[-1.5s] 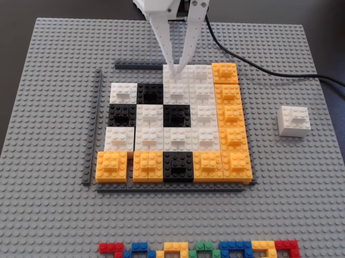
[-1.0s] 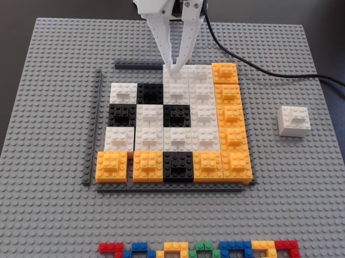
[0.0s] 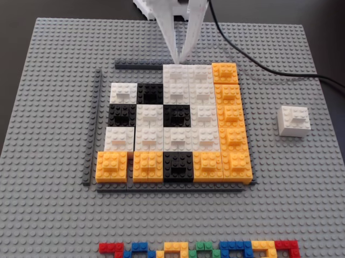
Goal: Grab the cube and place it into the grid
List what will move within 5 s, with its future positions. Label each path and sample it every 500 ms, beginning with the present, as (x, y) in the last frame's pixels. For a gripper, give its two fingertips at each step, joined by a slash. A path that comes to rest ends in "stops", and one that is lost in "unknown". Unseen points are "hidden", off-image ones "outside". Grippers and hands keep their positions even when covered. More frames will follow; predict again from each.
white brick cube: (294, 121) (294, 121) (294, 121) (294, 121) (294, 121) (294, 121) (294, 121) (293, 121) (292, 120) (290, 119) (292, 105)
white robot gripper: (177, 64)/(180, 63) (213, 64)/(216, 63) (249, 64)/(252, 63) (285, 64)/(287, 63) (296, 89)/(311, 86) (295, 100)/(319, 97) (292, 107)/(322, 105) (288, 113)/(323, 111) (286, 113)/(315, 111) (283, 113)/(307, 111) (285, 99)/(306, 96)

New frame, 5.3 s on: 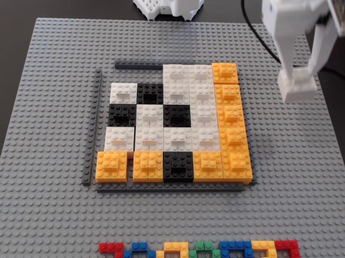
white brick cube: (298, 85) (233, 51) (160, 44) (153, 55) (146, 65) (142, 70) (143, 70) (145, 70) (147, 71) stops
white robot gripper: (289, 77)/(311, 75) (222, 38)/(246, 37) (149, 33)/(171, 35) (143, 45)/(163, 47) (136, 56)/(156, 58) (134, 62)/(152, 64) (135, 62)/(153, 64) (136, 63)/(154, 65) (138, 65)/(155, 68) (138, 67)/(156, 70) (138, 69)/(158, 71)

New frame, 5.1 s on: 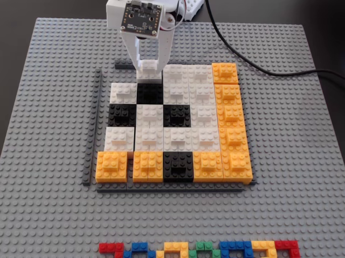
white robot gripper: (138, 70)/(158, 71) (137, 69)/(155, 71) (138, 70)/(156, 72) (139, 70)/(158, 73) (140, 71)/(158, 74) (141, 72)/(161, 75) (141, 72)/(163, 76) (143, 63)/(163, 66) (153, 43)/(165, 44) (163, 23)/(167, 22) (169, 54)/(173, 52)

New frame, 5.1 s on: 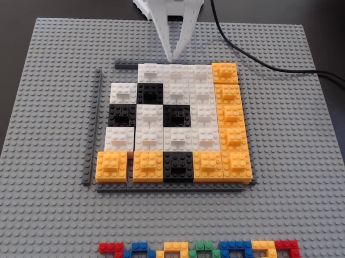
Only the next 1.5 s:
white robot gripper: (170, 62)/(174, 61) (172, 75)/(177, 74) stops

